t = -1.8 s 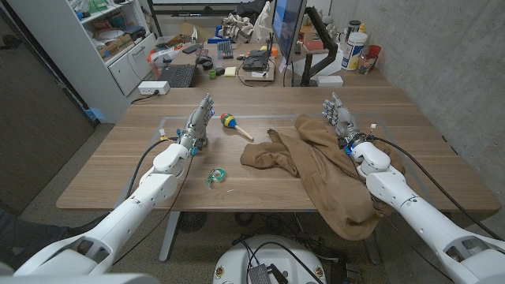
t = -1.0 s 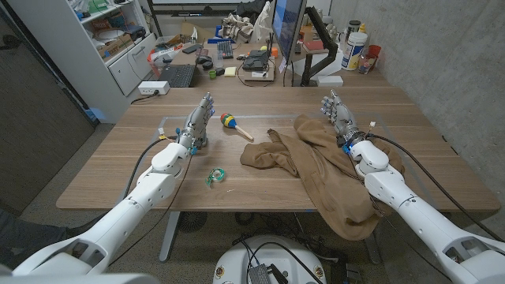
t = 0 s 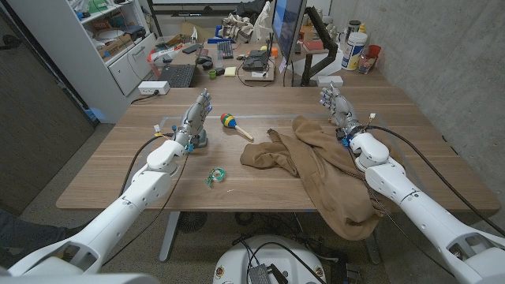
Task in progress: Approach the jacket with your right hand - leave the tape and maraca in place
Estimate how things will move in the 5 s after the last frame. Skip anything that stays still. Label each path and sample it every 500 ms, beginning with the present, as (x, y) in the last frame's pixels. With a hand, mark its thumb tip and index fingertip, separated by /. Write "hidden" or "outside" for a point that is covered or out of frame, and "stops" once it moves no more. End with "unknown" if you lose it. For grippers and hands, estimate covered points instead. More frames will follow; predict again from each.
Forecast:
right robot hand: (331, 83)/(323, 89) (332, 79)/(326, 86) (334, 74)/(328, 83) (339, 72)/(333, 80) (344, 70)/(336, 77) (348, 67)/(339, 74) (354, 64)/(342, 71) (358, 62)/(345, 68) (361, 60)/(347, 66) (364, 61)/(349, 65) (366, 64)/(351, 65)

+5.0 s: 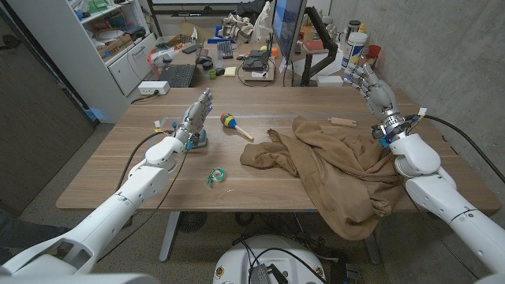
right robot hand: (366, 64)/(351, 65) (367, 66)/(353, 65) (364, 73)/(353, 69) (362, 79)/(352, 73) (360, 83)/(351, 75) (357, 88)/(349, 78) (352, 92)/(346, 81) (344, 99)/(340, 86) (335, 107)/(333, 92) (326, 116)/(326, 98) (322, 123)/(324, 104)

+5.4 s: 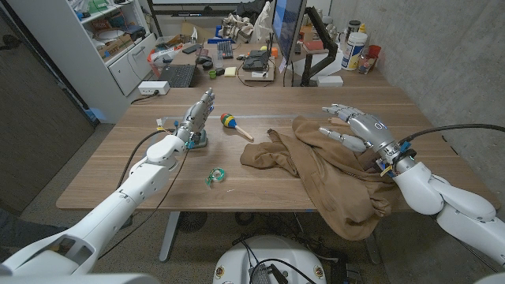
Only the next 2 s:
right robot hand: (320, 129)/(322, 109) (319, 133)/(322, 112) (317, 137)/(321, 118) (315, 141)/(319, 124) (313, 145)/(316, 129)

